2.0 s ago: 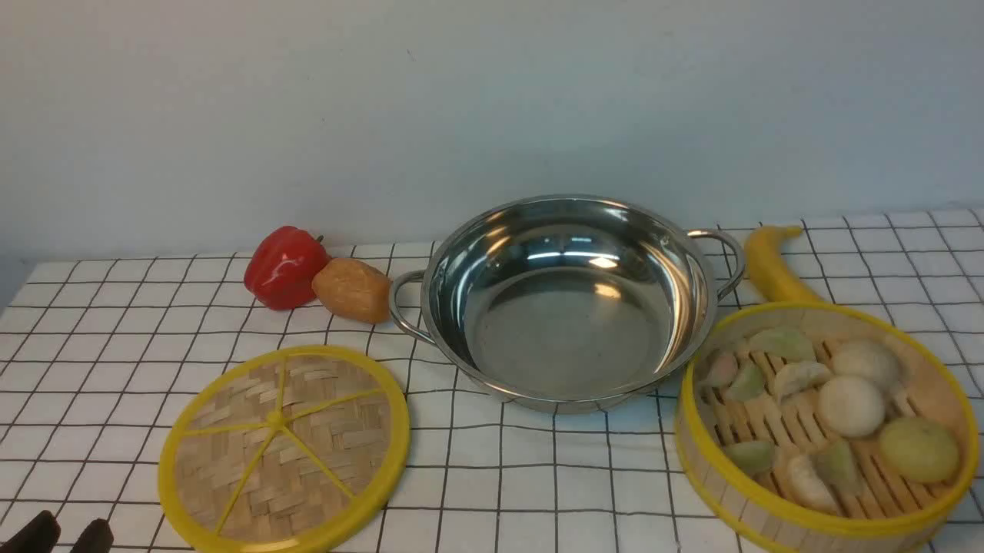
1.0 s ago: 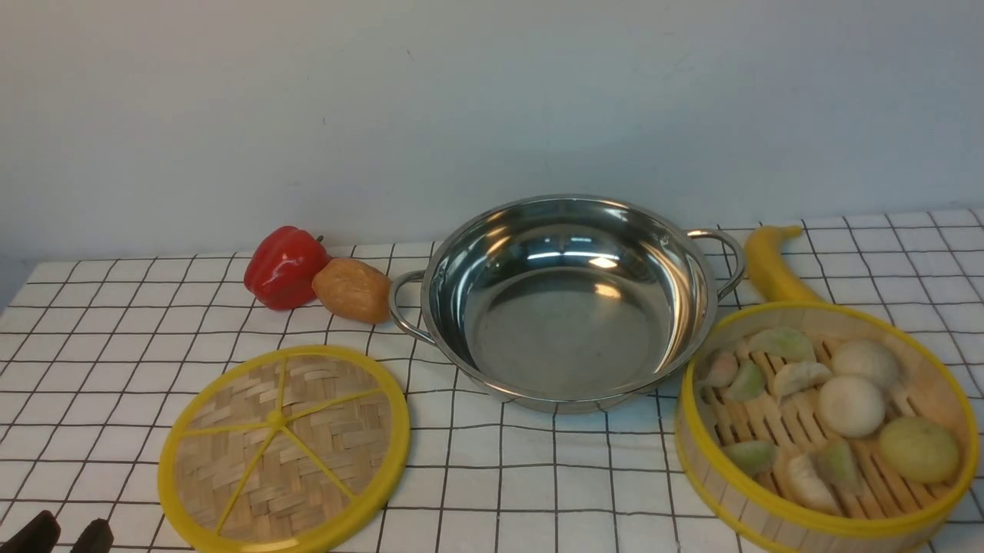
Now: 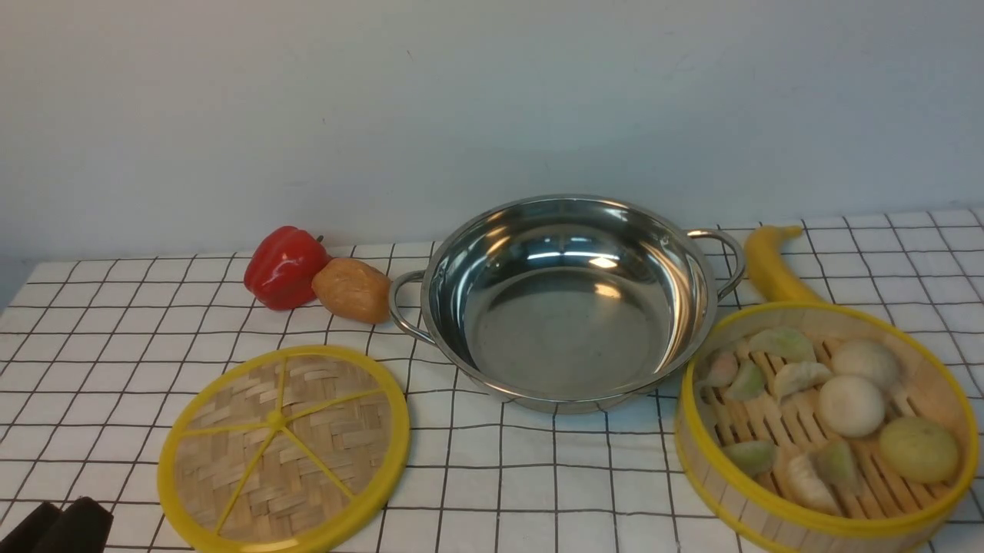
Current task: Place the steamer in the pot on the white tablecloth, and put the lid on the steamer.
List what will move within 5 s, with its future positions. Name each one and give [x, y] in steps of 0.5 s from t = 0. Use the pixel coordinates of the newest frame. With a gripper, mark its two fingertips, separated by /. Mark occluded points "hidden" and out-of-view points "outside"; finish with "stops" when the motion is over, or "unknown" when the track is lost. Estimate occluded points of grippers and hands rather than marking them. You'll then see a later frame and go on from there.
bamboo steamer with dumplings: [827, 429] [827, 429] [827, 429] [827, 429] [827, 429] [827, 429] [827, 429] [827, 429] [827, 429] [831, 429] [857, 429]
robot's left gripper: [59, 520]/[97, 519] [66, 518]/[85, 507] outside outside [20, 405]/[66, 396] [118, 467]/[159, 468] [99, 407]/[131, 395] [106, 391]/[137, 379] [115, 374]/[145, 365] stops
robot's right gripper: outside outside outside outside [982, 283]/outside outside outside [977, 405]/outside [953, 400]/outside [938, 423]/[967, 430] [977, 443]/outside

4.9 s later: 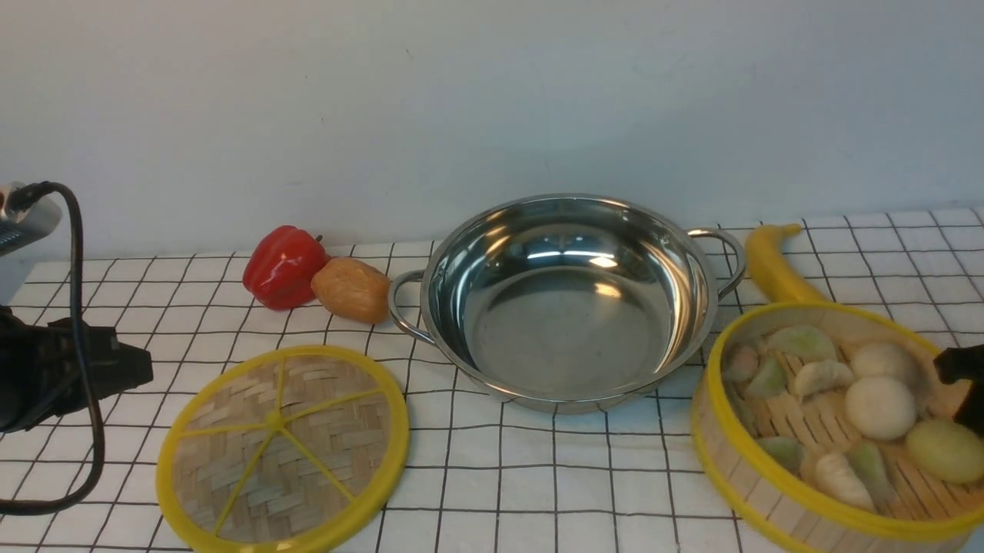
bamboo steamer with dumplings: [849, 433] [890, 413] [796, 249] [549, 190] [550, 263] [553, 235] [560, 218] [587, 266] [582, 284] [574, 297] [572, 306]
robot's right gripper: [960, 431]/[972, 434] outside [920, 214]/[931, 214] [658, 161]/[666, 160] [643, 235]/[650, 235] [643, 238]/[650, 237] [659, 188]/[667, 187] [683, 222]/[691, 221] [674, 248]/[681, 247] [660, 269]/[667, 268] [656, 270]/[673, 267]

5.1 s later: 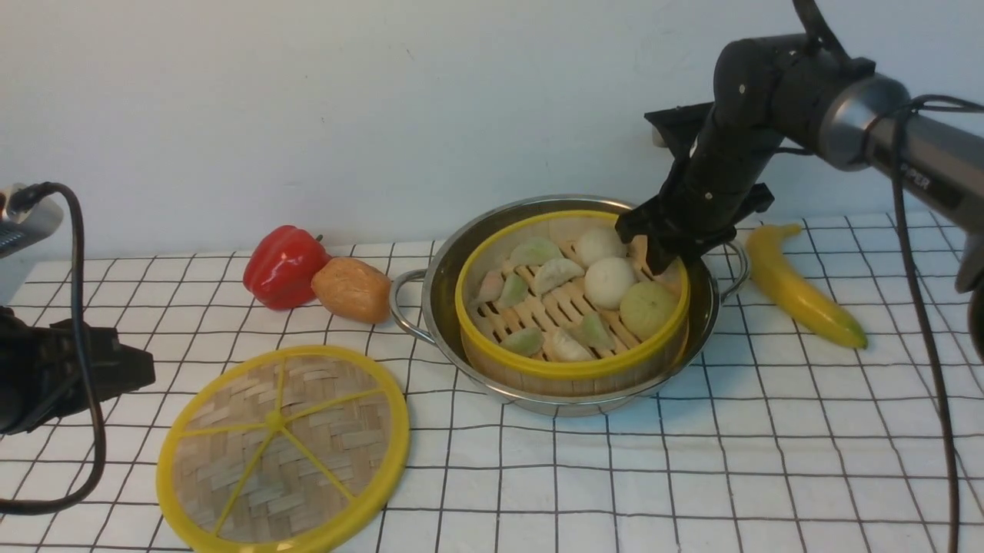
yellow-rimmed woven lid: [284, 450] [284, 450] [284, 450] [284, 450] [284, 450] [284, 450] [278, 453] [271, 355] [482, 197] [563, 254] [565, 278]
robot's left gripper: [117, 377]/[146, 367] [117, 377]/[146, 367] [230, 404]/[257, 399] [229, 379]/[262, 378] [248, 407]/[278, 406] [271, 419]/[300, 417] [268, 427]/[284, 426] [232, 295]/[249, 297] [486, 159]/[501, 163] [551, 213]/[566, 216] [556, 240]/[570, 243]
robot's right gripper: [651, 269]/[675, 265] [644, 254]/[680, 248] outside outside outside outside outside stops

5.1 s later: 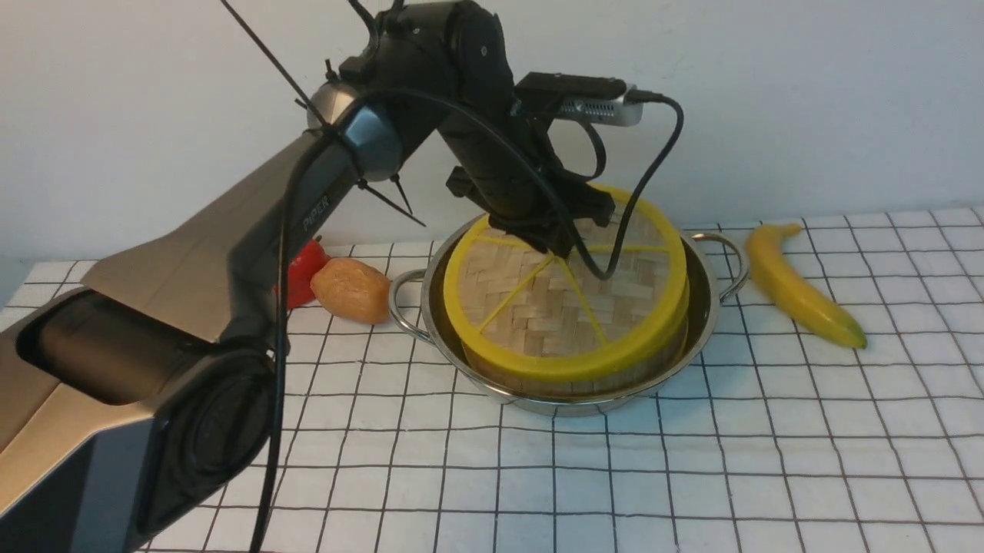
yellow-rimmed woven lid: [566, 281] [569, 282] [571, 280] [573, 272] [573, 270] [573, 241] [577, 244] [576, 236] [564, 254] [563, 286] [566, 286]
robot's left gripper: [558, 245]/[572, 248] [565, 251]/[579, 255] [568, 240]/[582, 244] [570, 232]/[584, 236] [571, 229]/[585, 233] [566, 183]/[581, 188] [570, 207]/[584, 211] [569, 186]/[584, 189] [557, 209]/[572, 213] [558, 245]/[572, 249] [564, 242]/[578, 246]

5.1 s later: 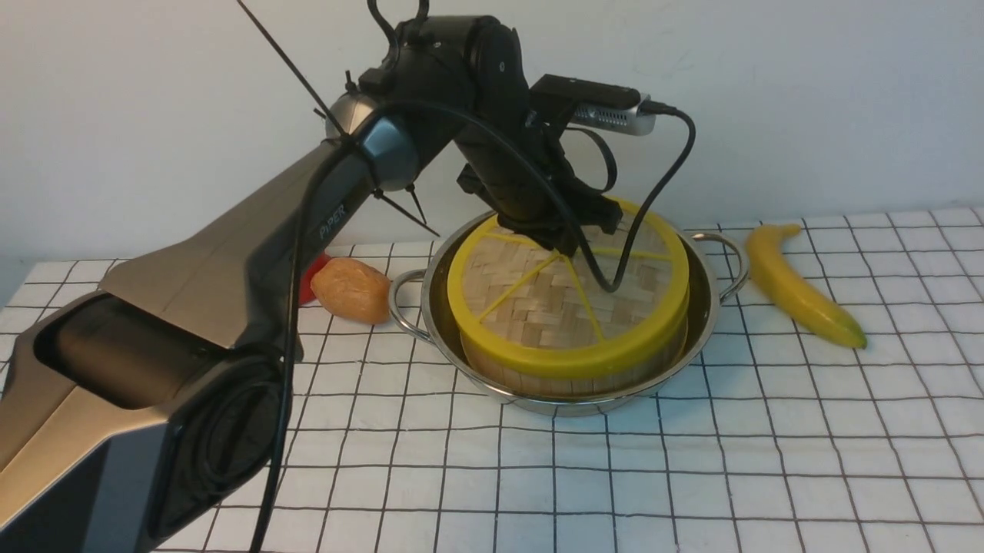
robot's left gripper: [564, 242]/[578, 246] [567, 240]/[581, 245] [572, 248]/[585, 252] [566, 252]/[587, 258] [513, 61]/[558, 76] outside outside [155, 254]/[156, 254] [150, 246]/[157, 250] outside outside

